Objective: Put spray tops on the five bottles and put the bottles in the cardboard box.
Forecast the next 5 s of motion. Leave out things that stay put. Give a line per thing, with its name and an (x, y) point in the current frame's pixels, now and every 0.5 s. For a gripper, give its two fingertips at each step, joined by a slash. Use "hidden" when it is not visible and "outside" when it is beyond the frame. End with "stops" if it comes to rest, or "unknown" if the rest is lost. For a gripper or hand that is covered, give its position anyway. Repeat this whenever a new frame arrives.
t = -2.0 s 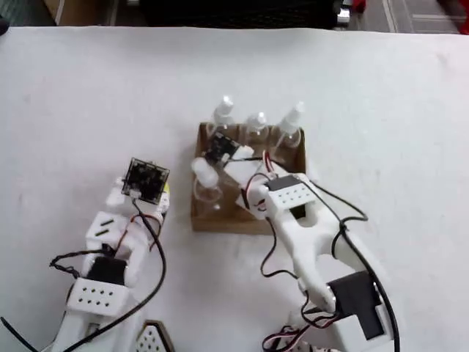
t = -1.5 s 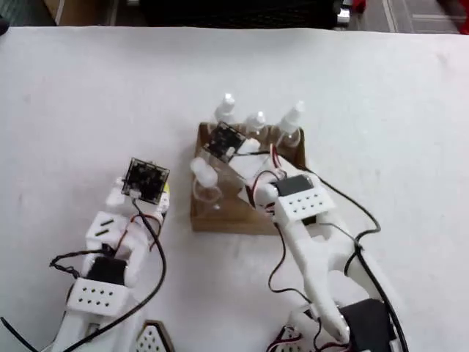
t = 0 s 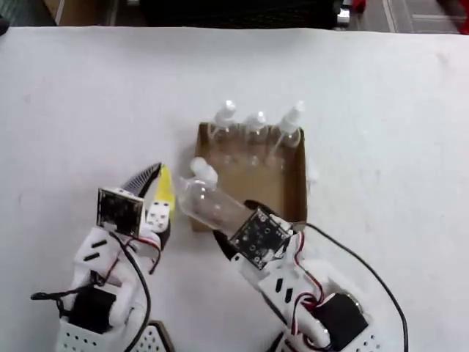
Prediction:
clear plastic bottle: (214, 208) (210, 238) (215, 244) hidden hidden hidden hidden hidden hidden hidden hidden
left gripper: (160, 163)/(165, 165) (184, 175)/(188, 176) (195, 183)/(199, 185) (188, 195)/(193, 199) (145, 194)/(149, 196) (101, 193)/(106, 193) (71, 192)/(76, 190) (95, 188)/(100, 188) (128, 187)/(133, 187) (143, 187)/(148, 188) (154, 188)/(158, 189)
right gripper: (214, 230)/(245, 202) (204, 259)/(227, 218) (207, 263)/(227, 219) (202, 282)/(211, 251) (199, 279)/(211, 250) (197, 277)/(211, 250) (193, 274)/(210, 248) (184, 271)/(203, 242) (189, 268)/(211, 233) (193, 266)/(217, 230) (197, 264)/(221, 228)

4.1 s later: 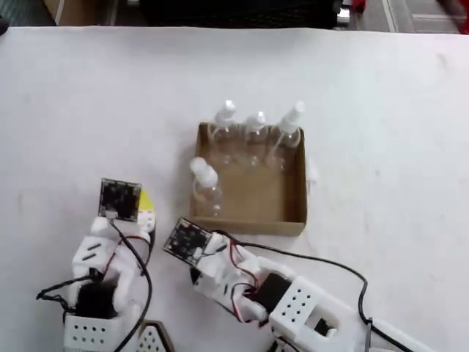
clear plastic bottle: hidden hidden hidden (196, 243) (195, 246) (195, 246) (195, 246) (193, 248) (199, 246) (211, 243) (222, 240)
left gripper: (135, 187)/(140, 187) (145, 188)/(150, 188) (156, 188)/(160, 189) (166, 188)/(171, 190) (177, 192)/(182, 194) (178, 192)/(182, 194) (178, 192)/(182, 194) (178, 192)/(182, 194) (175, 192)/(180, 194) (168, 190)/(173, 193) (162, 189)/(167, 191)
right gripper: (191, 267)/(213, 232) (194, 265)/(218, 230) (197, 264)/(222, 228) (198, 264)/(224, 223) (183, 275)/(203, 229) (178, 269)/(200, 223) (181, 262)/(202, 220) (178, 267)/(193, 231) (182, 262)/(197, 230) (191, 248)/(204, 227) (201, 238)/(213, 222)

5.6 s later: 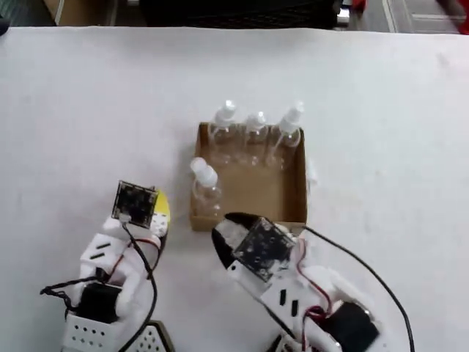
clear plastic bottle: (234, 237) (276, 201) (284, 194) (286, 195) (287, 196) (284, 197) stops
left gripper: (154, 186)/(159, 189) (147, 185)/(154, 187) (146, 184)/(152, 185) (145, 181)/(151, 183) stops
right gripper: (213, 228)/(225, 215) (261, 181)/(277, 175) (273, 169)/(292, 166) (275, 171)/(299, 166) (275, 174)/(304, 166) (282, 172)/(319, 163) (339, 151)/(389, 153) (393, 138)/(443, 149) (339, 138)/(378, 140) (325, 141)/(362, 141) (314, 145)/(350, 143)

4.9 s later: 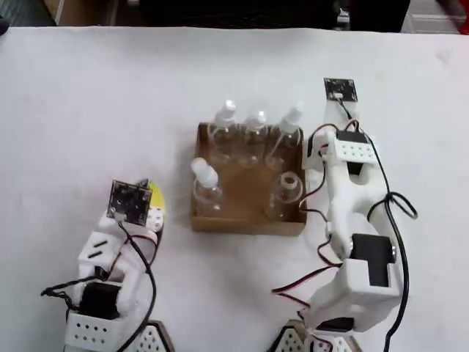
clear plastic bottle: (284, 197) (275, 198) (267, 200) (262, 202) stops
white spray top: (311, 175) (307, 175) (302, 176) hidden hidden hidden (341, 114) (304, 125) (277, 126) (272, 125) (277, 125)
cardboard box: (249, 179) (241, 181) (232, 183) (227, 184) stops
clear bottle with spray top: (223, 135) (214, 137) (206, 138) (201, 139) stops
clear bottle with spray top: (254, 139) (246, 141) (237, 143) (232, 144) stops
clear bottle with spray top: (285, 139) (277, 140) (269, 141) (264, 142) stops
clear bottle with spray top: (207, 190) (198, 192) (189, 194) (183, 195) stops
left gripper: (147, 179)/(151, 180) (147, 179)/(152, 181) (147, 179)/(154, 182) (147, 179)/(155, 182) (147, 180)/(154, 182) (137, 179)/(143, 180) stops
right gripper: (315, 144)/(352, 143) (308, 147)/(344, 144) (300, 149)/(336, 146) (296, 150)/(330, 147) (298, 154)/(317, 152) (309, 139)/(327, 138) (325, 101)/(349, 101) (291, 109)/(313, 103) (267, 108)/(287, 102) (262, 105)/(281, 101) (268, 106)/(286, 102)

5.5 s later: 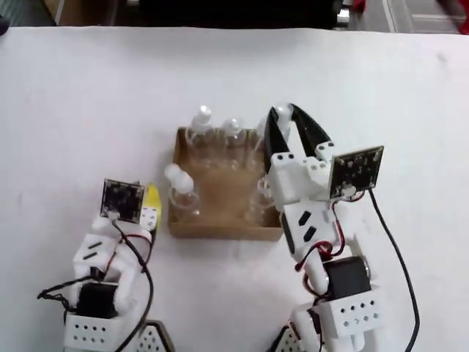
white spray top: (281, 125) (275, 150) (268, 176) (267, 183) stops
left gripper: (138, 181)/(152, 183) (138, 181)/(152, 183) (138, 181)/(152, 183) (116, 179)/(130, 180) (41, 161)/(48, 161) (73, 172)/(79, 173) (98, 188)/(106, 189) (113, 203)/(121, 203) (121, 212)/(128, 212) (129, 220)/(135, 221) (130, 224)/(136, 224)
right gripper: (273, 107)/(291, 103) (275, 119)/(298, 115) (277, 132)/(306, 127) (316, 141)/(350, 132) (374, 189)/(385, 188) (348, 188)/(357, 188) (349, 194)/(357, 194) (322, 208)/(331, 206) (307, 217)/(317, 215) (313, 220)/(322, 219) (312, 231)/(321, 230)

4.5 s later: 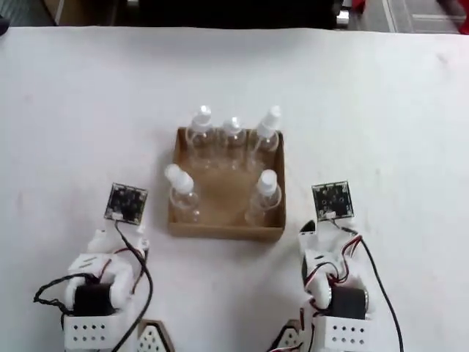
right gripper: (313, 220)/(322, 219) (312, 231)/(321, 230) (305, 241)/(314, 239) stops

